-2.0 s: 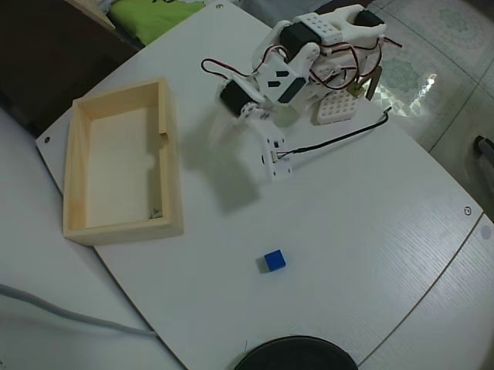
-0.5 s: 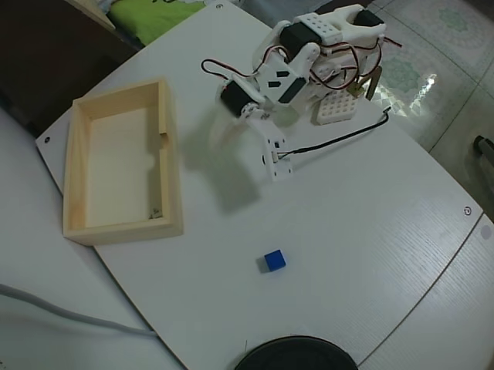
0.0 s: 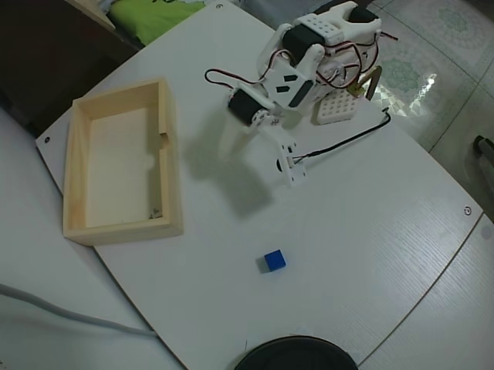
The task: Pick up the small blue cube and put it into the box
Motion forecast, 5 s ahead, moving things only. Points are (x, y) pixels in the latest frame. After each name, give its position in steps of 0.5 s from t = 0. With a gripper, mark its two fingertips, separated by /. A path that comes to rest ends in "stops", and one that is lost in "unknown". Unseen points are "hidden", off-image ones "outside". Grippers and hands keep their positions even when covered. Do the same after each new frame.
white robot gripper: (221, 156)/(226, 160) (219, 152)/(225, 155) (235, 146)/(240, 148) (280, 199)/(286, 200) (309, 244)/(318, 245) (274, 256)/(299, 263) (252, 261)/(287, 268) (254, 265)/(290, 268) (254, 267)/(290, 267) (252, 269)/(288, 265) (255, 267)/(284, 259)

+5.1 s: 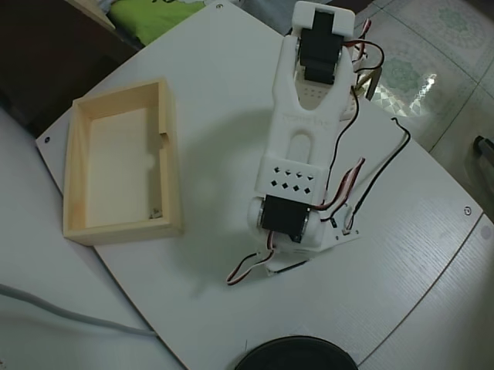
small blue cube: hidden hidden hidden (126, 176) (91, 146) (95, 147) (97, 147) (111, 160) (143, 194) (149, 201) (149, 201)
white robot gripper: (256, 266)/(283, 257) (266, 267)/(284, 261) (207, 239)/(226, 238) (119, 182)/(134, 187) (82, 150)/(95, 158) (86, 151)/(98, 159) (88, 151)/(100, 158) (87, 154)/(104, 155) (81, 156)/(104, 154) (81, 131)/(118, 126) (132, 116)/(168, 114)

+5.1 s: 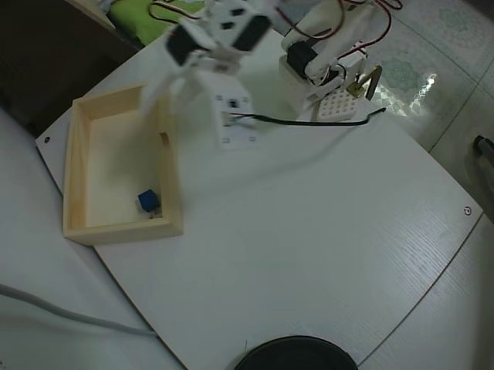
white robot gripper: (142, 113)/(178, 111) (182, 124)/(212, 126) (198, 142)/(221, 144) (197, 144)/(219, 146) (198, 142)/(214, 145) (208, 140)/(213, 144) (208, 140)/(213, 144) (211, 145)/(217, 148) (218, 152)/(223, 155) (225, 160)/(230, 163) (225, 160)/(230, 163)

